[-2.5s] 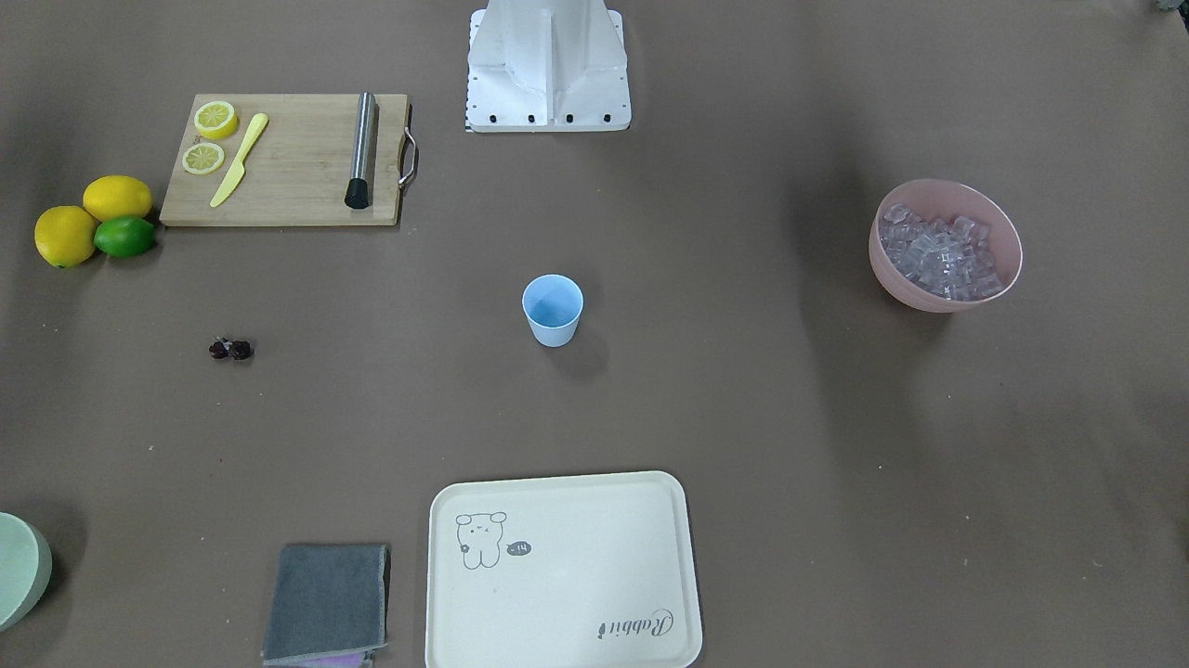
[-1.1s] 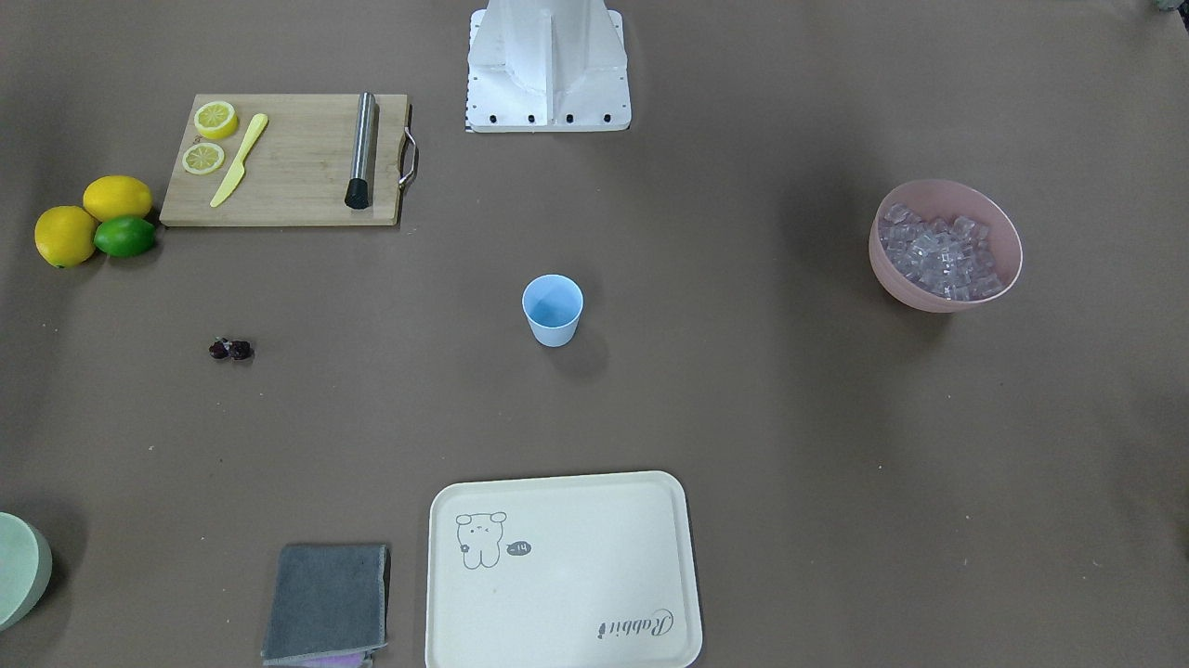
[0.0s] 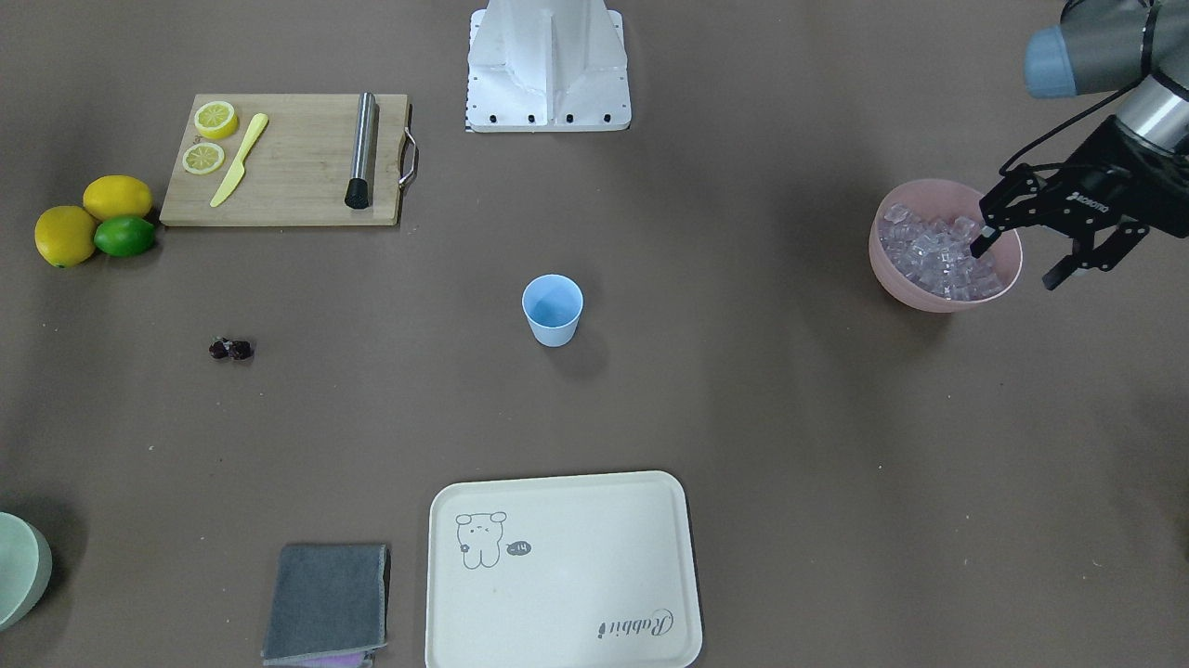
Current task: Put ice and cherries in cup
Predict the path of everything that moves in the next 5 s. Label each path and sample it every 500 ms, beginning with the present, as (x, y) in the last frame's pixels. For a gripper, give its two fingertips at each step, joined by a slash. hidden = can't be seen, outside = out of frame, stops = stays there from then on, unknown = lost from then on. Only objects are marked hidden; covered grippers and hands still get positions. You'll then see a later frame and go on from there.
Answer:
clear ice cube: (923, 245) (923, 245) (923, 245) (923, 245) (923, 245) (899, 249) (852, 257) (805, 265) (727, 273) (638, 281) (568, 288)
robot's left gripper: (1046, 286)/(978, 256) (985, 270)/(925, 239) (964, 260)/(924, 235) (946, 253)/(910, 228) (940, 251)/(911, 232) (932, 243)/(918, 233) (925, 226)/(911, 215) (837, 257)/(822, 248) (682, 300)/(667, 295) (601, 296)/(586, 291) (571, 285)/(556, 280)

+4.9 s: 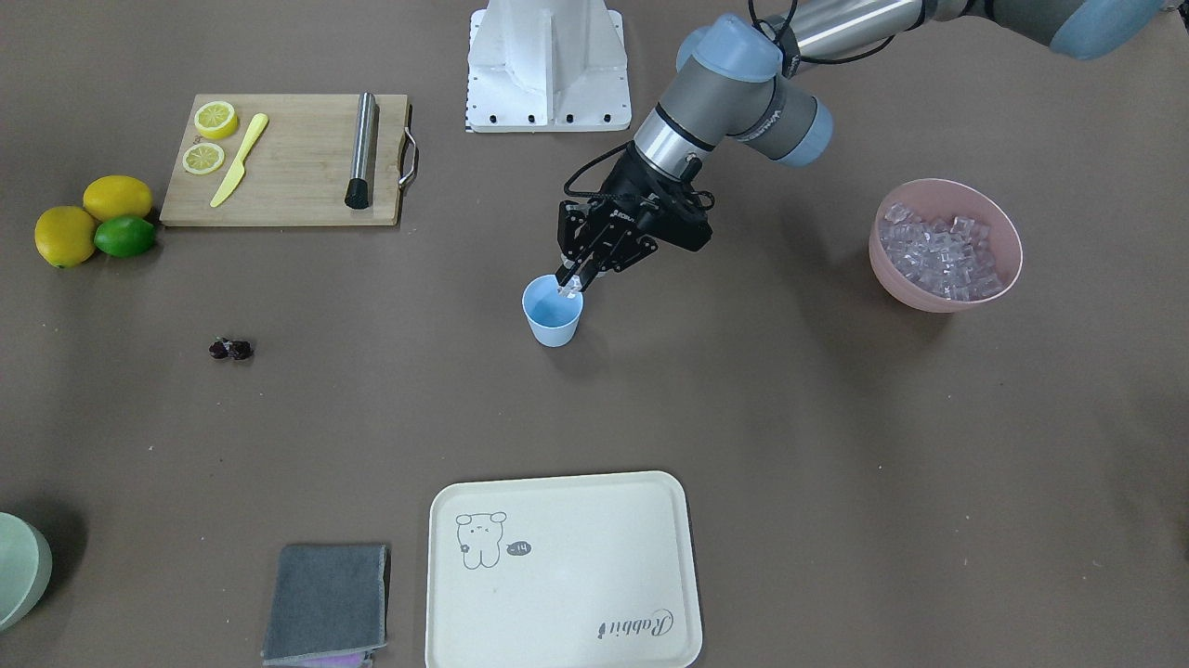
robot's left gripper: (578, 289)/(563, 284) (571, 281)/(544, 273) (616, 268)/(557, 248) (792, 237)/(729, 210) (930, 228)/(869, 193) (971, 227)/(917, 190) (998, 241)/(945, 206) (996, 252)/(944, 218) (980, 256)/(933, 222) (975, 257)/(938, 231) (972, 257)/(937, 231)

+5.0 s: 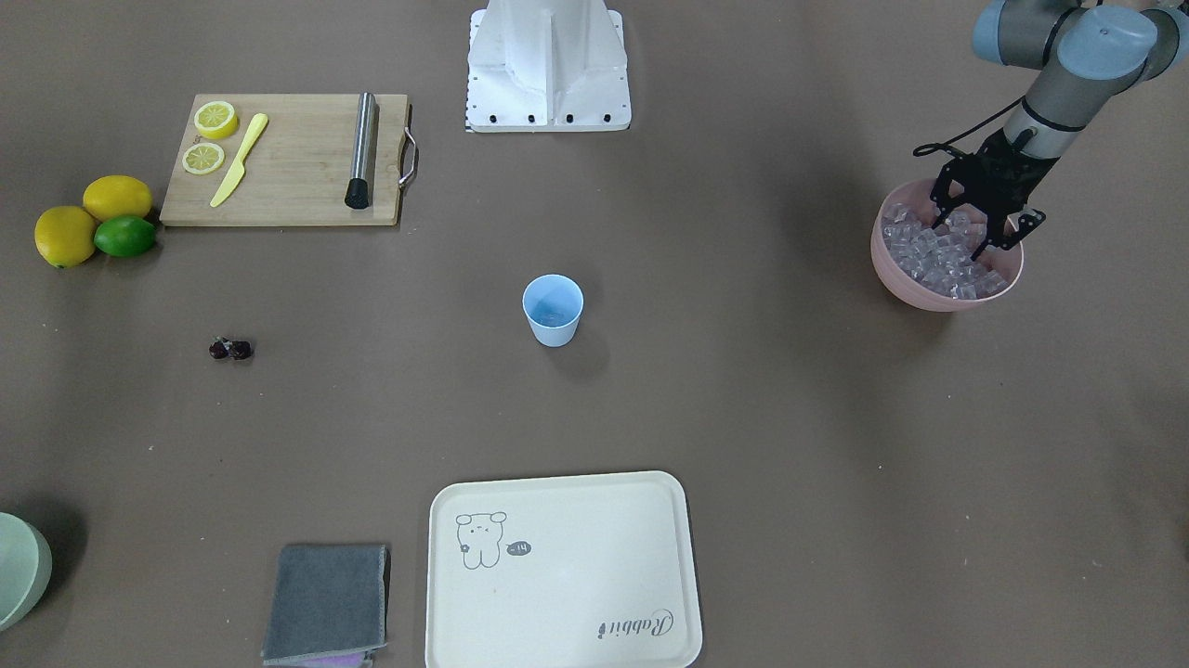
clear ice cube: (951, 234) (947, 233) (942, 234) (935, 240) (928, 246) (828, 252) (707, 259) (600, 257) (559, 265) (550, 281) (548, 300)
clear ice cube: (966, 247) (962, 246) (957, 247) (950, 255) (943, 262) (843, 270) (722, 277) (615, 274) (572, 281) (565, 292) (565, 302)
robot's left gripper: (972, 256)/(936, 231) (965, 252)/(931, 226) (972, 254)/(936, 226) (978, 260)/(941, 230) (958, 269)/(919, 239) (878, 285)/(838, 256) (734, 281)/(694, 254) (616, 271)/(575, 247) (581, 283)/(538, 261) (574, 287)/(531, 266) (587, 289)/(527, 259)

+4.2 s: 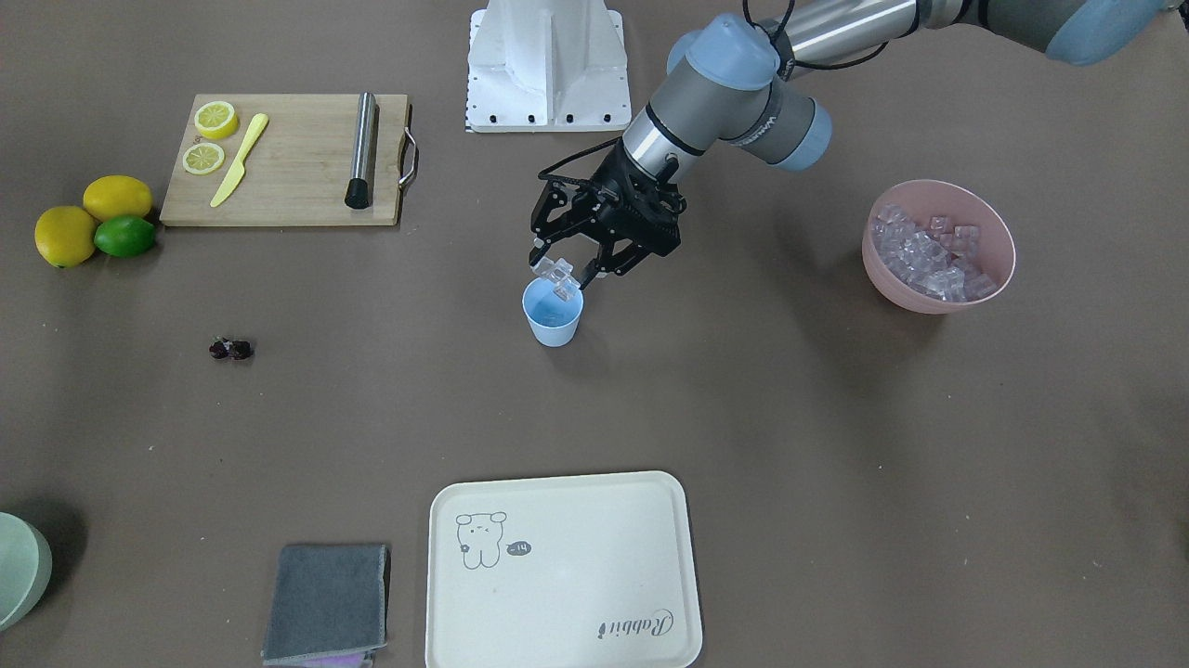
clear ice cube: (552, 269) (549, 288) (547, 307) stops
robot's left gripper: (576, 285)/(534, 264) (575, 288)/(532, 267) (587, 288)/(527, 259) (597, 290)/(536, 264) (739, 270)/(666, 247) (1052, 274)/(959, 251) outside outside outside stops
robot's right gripper: outside outside outside outside outside (79, 342)/(1, 335) (197, 348)/(120, 338) (236, 337)/(160, 330) (248, 333)/(181, 330) (234, 338)/(193, 336) (224, 338)/(206, 337)

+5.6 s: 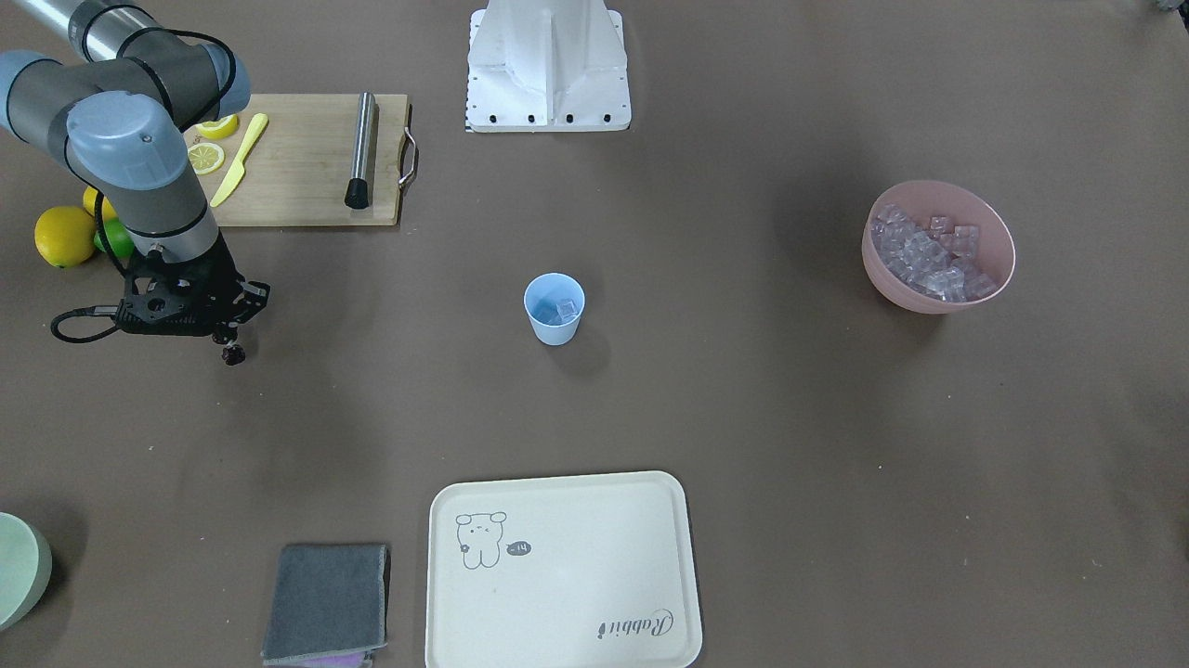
pair of dark cherries: (230, 351) (335, 346) (463, 335) (525, 320) (560, 307) (554, 311) stops
robot's right gripper: (231, 333)/(231, 333) (331, 330)/(331, 329) (473, 314)/(472, 314) (555, 291)/(554, 291) (572, 280)/(558, 277) (580, 263)/(517, 250) (462, 280)/(384, 272) (225, 320)/(130, 323) outside outside outside

